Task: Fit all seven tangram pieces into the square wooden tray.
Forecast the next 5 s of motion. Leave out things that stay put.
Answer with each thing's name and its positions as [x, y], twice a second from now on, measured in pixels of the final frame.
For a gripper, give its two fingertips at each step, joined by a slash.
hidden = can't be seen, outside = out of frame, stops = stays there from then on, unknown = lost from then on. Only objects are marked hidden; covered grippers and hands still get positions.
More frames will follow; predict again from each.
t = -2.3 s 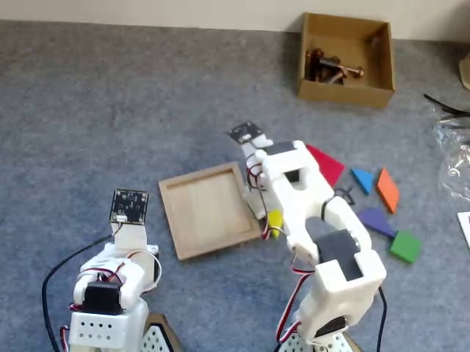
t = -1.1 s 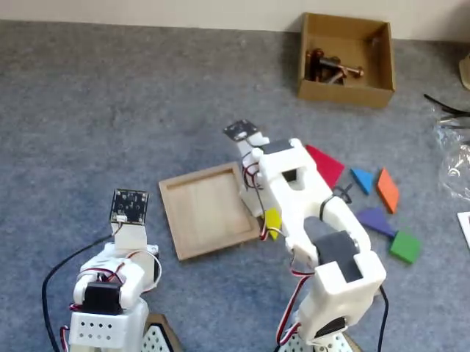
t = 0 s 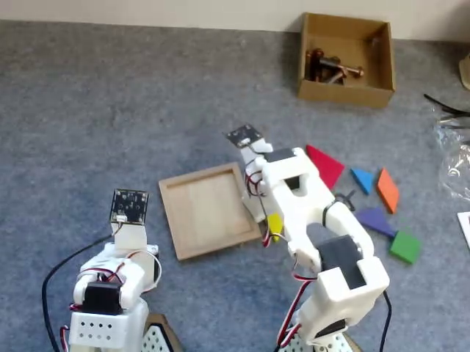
large yellow triangle: [278, 210] [276, 210] [275, 210] [272, 206] [253, 207] [234, 208] [219, 208] stops
right gripper: [262, 218]/[300, 203] [262, 217]/[298, 203] [261, 216]/[297, 203] [257, 209]/[294, 198] [239, 206]/[274, 196] [221, 203]/[255, 193] [208, 200]/[240, 192] [215, 201]/[242, 192] [222, 202]/[245, 193] [229, 205]/[247, 195] [231, 210]/[248, 199]

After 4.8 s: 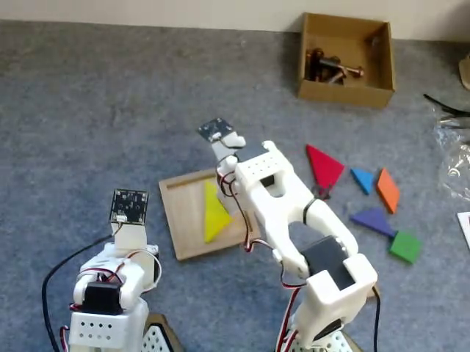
large yellow triangle: [217, 210] [217, 210] [208, 210] [208, 210] [207, 210] [205, 210] [206, 211] hidden hidden hidden hidden
right gripper: [231, 210]/[248, 199] [231, 210]/[248, 199] [217, 217]/[233, 205] [217, 218]/[233, 206] [214, 220]/[231, 208] [210, 219]/[226, 206] [209, 223]/[225, 210] [203, 241]/[219, 227] [200, 251]/[216, 236] [200, 252]/[216, 237] [201, 242]/[217, 227]

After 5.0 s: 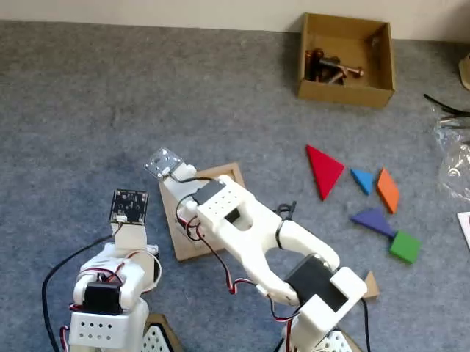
large yellow triangle: hidden [213, 205] [205, 191] [203, 187] stops
right gripper: [201, 242]/[217, 227] [205, 229]/[221, 215] [195, 217]/[211, 203] [191, 211]/[208, 197] [216, 203]/[233, 191] [282, 177]/[315, 171] [308, 173]/[342, 167] [323, 175]/[353, 168] [325, 178]/[355, 168] [319, 181]/[351, 168] [313, 184]/[347, 169]

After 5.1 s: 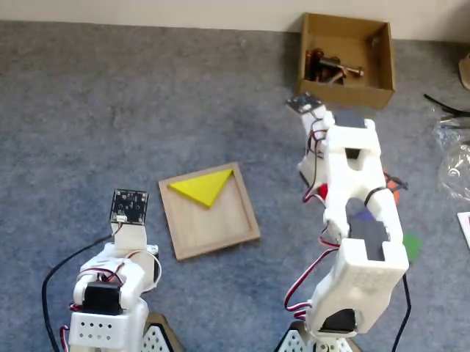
large red triangle: [325, 170] [325, 170] [325, 170] [325, 170] [324, 170] [323, 169] [321, 169] [320, 169] [319, 169] [318, 170] [310, 171]
right gripper: [311, 185]/[347, 169] [309, 188]/[346, 171] [308, 189]/[345, 171] [309, 183]/[345, 167] [308, 180]/[344, 165] [308, 179]/[342, 164] [308, 178]/[340, 164] [308, 178]/[339, 164] [308, 178]/[339, 164] [306, 176]/[337, 164] [296, 172]/[329, 164]

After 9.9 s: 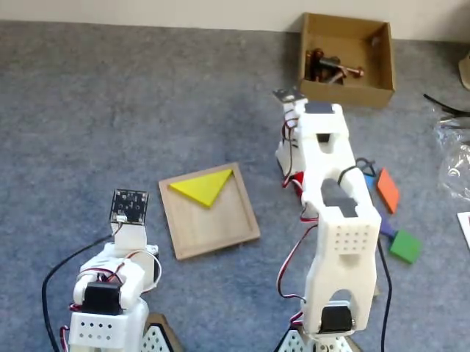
large red triangle: [305, 172] [307, 174] [308, 176] [308, 176] [308, 177] [308, 177] [308, 177] [307, 177] [307, 177] [307, 177] [306, 183]
right gripper: [289, 177]/[325, 166] [289, 176]/[326, 168] [290, 176]/[328, 170] [290, 176]/[328, 171] [290, 177]/[328, 172] [290, 178]/[328, 173] [290, 178]/[328, 173] [289, 178]/[328, 173] [288, 178]/[328, 173] [288, 178]/[328, 174] [286, 182]/[327, 179]

